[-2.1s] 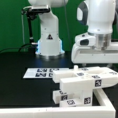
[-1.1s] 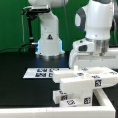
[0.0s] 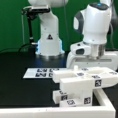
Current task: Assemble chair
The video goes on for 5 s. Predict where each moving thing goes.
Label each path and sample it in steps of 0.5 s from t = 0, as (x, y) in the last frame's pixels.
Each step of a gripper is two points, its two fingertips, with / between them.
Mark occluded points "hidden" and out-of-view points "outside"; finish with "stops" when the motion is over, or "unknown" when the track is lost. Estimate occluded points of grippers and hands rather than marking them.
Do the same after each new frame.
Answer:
white cube nut with tags: hidden hidden hidden (89, 64) (88, 57) (87, 50) (87, 53) (87, 55) (85, 61) (84, 65) (88, 67)
gripper: (84, 80)/(97, 80) (87, 80)/(94, 80) (87, 76)/(93, 76) (85, 63)/(92, 63) (85, 62)/(92, 62) (83, 53)/(91, 52) (82, 54)/(90, 53) (83, 58)/(92, 57) (80, 64)/(89, 63) (80, 68)/(89, 67) (83, 70)/(92, 69)

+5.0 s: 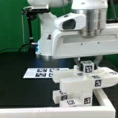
white cube nut with tags: (88, 67) (87, 68) (86, 70) (84, 72) (84, 72) (84, 72) (84, 72) (84, 71) (84, 72) (86, 72) (86, 72)
gripper: (83, 70)/(92, 69) (81, 71)/(90, 70) (80, 74)/(89, 73) (79, 74)/(89, 74) (73, 75)/(95, 73) (72, 72)/(95, 71) (76, 72)/(91, 71) (79, 72)/(89, 71) (77, 72)/(88, 72) (79, 71)/(88, 73) (75, 70)/(92, 75)

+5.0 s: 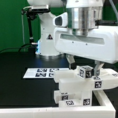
gripper: (75, 70)/(92, 75) (75, 69)/(96, 73) (75, 71)/(99, 72) (76, 74)/(99, 72) (77, 75)/(99, 72) (79, 74)/(93, 73) (81, 75)/(91, 74) (81, 74)/(91, 75) (82, 74)/(90, 76) (83, 73)/(90, 76) (78, 72)/(97, 76)

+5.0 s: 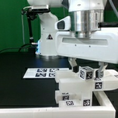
gripper: (78, 72)/(97, 76) (74, 74)/(98, 75) (75, 75)/(98, 74) (78, 75)/(92, 74) (80, 75)/(90, 74) (80, 75)/(91, 75) (80, 74)/(89, 76) (82, 74)/(90, 76) (76, 73)/(96, 76) (75, 74)/(98, 75) (77, 75)/(101, 74)

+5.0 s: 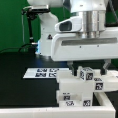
white cube nut with tags: (87, 74) (87, 74) (88, 74) (88, 74) (88, 74) (90, 74) (89, 75) (89, 75) (89, 75) (89, 75) (88, 74)
white chair assembly: (86, 88) (87, 88) (87, 88) (88, 88) (88, 88) (89, 88) (89, 88) (89, 88) (89, 88) (89, 88) (88, 88)
gripper: (77, 75)/(101, 74) (80, 76)/(95, 75) (83, 75)/(93, 75) (83, 75)/(93, 76) (86, 74)/(93, 76) (89, 74)/(93, 77) (87, 73)/(97, 78) (81, 74)/(100, 77) (77, 76)/(101, 76) (77, 76)/(100, 75) (81, 76)/(93, 76)

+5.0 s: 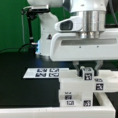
white cube nut with tags: (88, 74) (87, 75) (89, 74) (89, 74) (89, 74) (89, 75) (89, 75) (89, 75) (88, 75) (86, 75) (84, 74)
gripper: (81, 76)/(93, 76) (82, 76)/(93, 76) (85, 75)/(93, 77) (86, 75)/(91, 77) (84, 74)/(96, 79) (80, 75)/(100, 78) (77, 76)/(101, 76) (76, 77)/(100, 76) (83, 77)/(93, 76) (81, 76)/(92, 77) (80, 75)/(89, 77)

